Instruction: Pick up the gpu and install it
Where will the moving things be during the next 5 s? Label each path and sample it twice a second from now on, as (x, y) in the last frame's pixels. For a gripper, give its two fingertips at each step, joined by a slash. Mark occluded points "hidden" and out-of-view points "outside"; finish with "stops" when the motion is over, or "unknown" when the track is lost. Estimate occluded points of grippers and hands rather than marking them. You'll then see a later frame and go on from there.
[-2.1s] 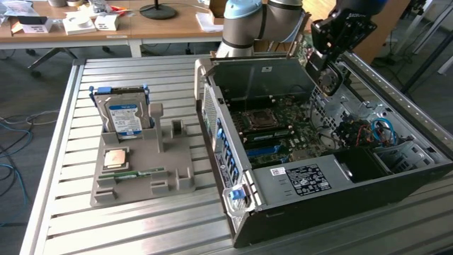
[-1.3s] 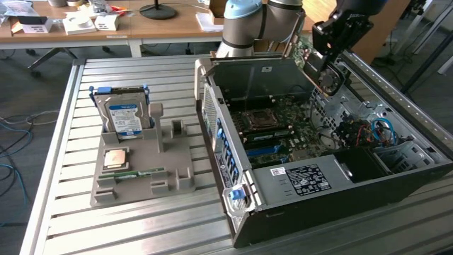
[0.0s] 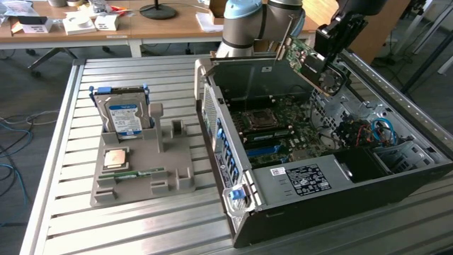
green graphics card: (311, 64) (310, 65) (309, 66) (308, 67) (308, 68) (307, 68) stops

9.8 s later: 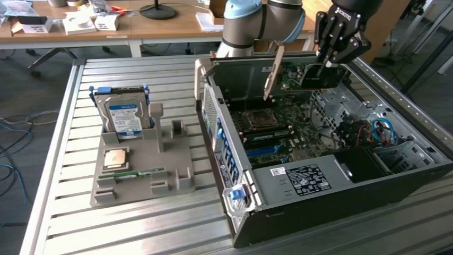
green graphics card: (307, 75) (307, 75) (307, 75) (305, 78) (303, 80) (302, 83) (301, 85) (301, 86) (300, 88) stops
gripper: (317, 69)/(322, 74) (317, 69)/(322, 74) (317, 70)/(321, 74) (315, 73)/(319, 77) (313, 75)/(317, 80) (311, 78)/(315, 83) (311, 78)/(315, 83) (311, 78)/(315, 83) (309, 81)/(313, 86) (308, 84)/(312, 89) (308, 85)/(312, 90)

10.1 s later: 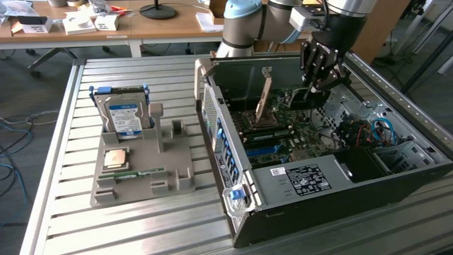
green graphics card: (296, 98) (293, 99) (289, 99) (287, 100) (286, 102) (285, 104) (285, 106) (284, 108) (283, 111) (281, 114) (280, 116)
gripper: (305, 93)/(308, 98) (305, 93)/(308, 98) (304, 93)/(308, 98) (296, 94)/(300, 100) (297, 97)/(301, 102) (296, 98)/(300, 104) (295, 101)/(298, 106) (293, 104)/(297, 109) (292, 106)/(296, 112) (291, 109)/(294, 114) (290, 111)/(293, 116)

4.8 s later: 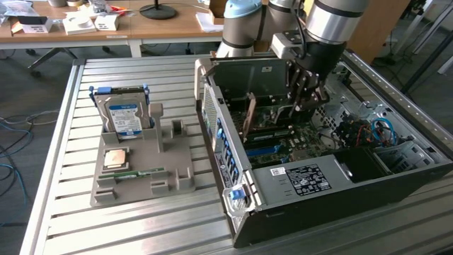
green graphics card: (280, 115) (280, 116) (280, 118) (282, 119) (280, 121) (279, 123) (278, 124) (276, 126) (274, 126) (273, 128) (272, 130)
gripper: (290, 110)/(294, 115) (290, 111)/(293, 116) (291, 113)/(295, 118) (292, 114)/(295, 119) (290, 116)/(294, 122) (289, 119)/(292, 124) (288, 120)/(292, 126) (287, 121)/(290, 126) (285, 121)/(288, 127) (284, 123)/(287, 129) (283, 125)/(286, 131)

